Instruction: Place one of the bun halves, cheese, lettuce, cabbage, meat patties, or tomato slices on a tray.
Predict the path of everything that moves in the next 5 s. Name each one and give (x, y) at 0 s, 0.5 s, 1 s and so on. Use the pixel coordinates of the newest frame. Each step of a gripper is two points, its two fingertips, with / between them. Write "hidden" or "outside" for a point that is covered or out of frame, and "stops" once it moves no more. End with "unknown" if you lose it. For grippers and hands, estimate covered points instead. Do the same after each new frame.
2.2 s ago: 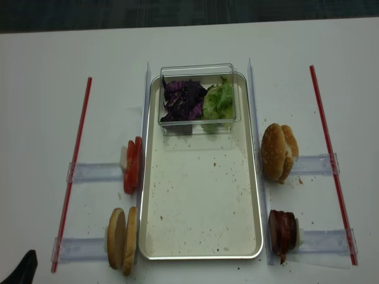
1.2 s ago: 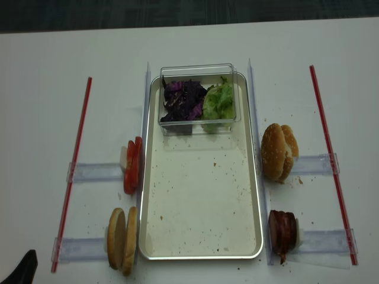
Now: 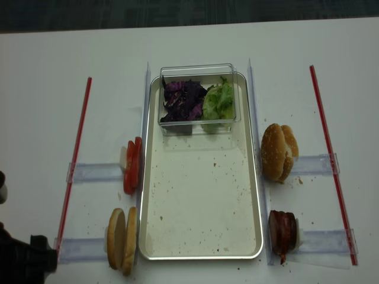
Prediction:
black robot gripper: (49, 273)/(25, 282) (54, 280)/(12, 283) (54, 258)/(11, 263) (55, 237)/(10, 243) (73, 234)/(29, 238) (113, 236)/(68, 238) (150, 240)/(91, 237) (158, 233)/(97, 231) (154, 235)/(104, 233) (149, 239)/(111, 237) (139, 242)/(120, 241)

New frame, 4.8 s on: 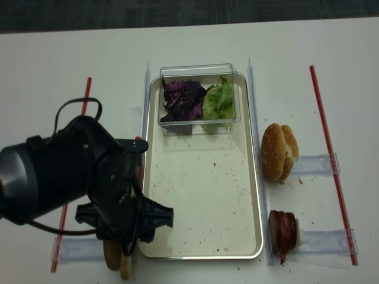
plain sliced bun half: (128, 245) (128, 245) (127, 244) (128, 232) (136, 192) (145, 179) (154, 166) (174, 160) (198, 156) (207, 170) (203, 183)
black robot gripper: (147, 241)/(115, 240) (134, 242)/(123, 241) (132, 242)/(122, 241) (133, 227)/(123, 226) (140, 185)/(130, 185) (149, 173)/(139, 173) (158, 161)/(147, 161) (178, 155)/(167, 156) (202, 151)/(190, 153) (210, 165)/(199, 167) (219, 168)/(186, 175)

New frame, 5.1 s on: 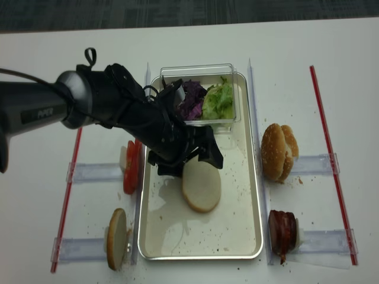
black robot gripper: (221, 167)/(181, 176) (219, 169)/(179, 178) (217, 162)/(179, 172) (215, 151)/(179, 162) (194, 155)/(154, 162) (173, 160)/(128, 162) (146, 161)/(98, 160) (118, 160)/(68, 158) (72, 150)/(21, 158) (65, 171)/(12, 179) (59, 227)/(8, 236)

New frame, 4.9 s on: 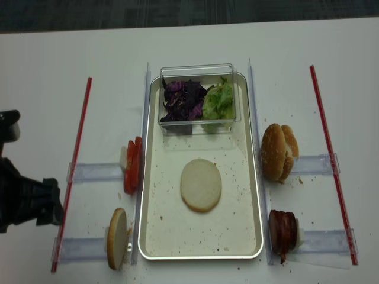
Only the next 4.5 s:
black robot gripper: (60, 224)/(5, 232) (54, 244)/(23, 255) (47, 257)/(36, 269) (40, 250)/(34, 253) (33, 248)/(29, 246) (28, 249)/(24, 249) stops

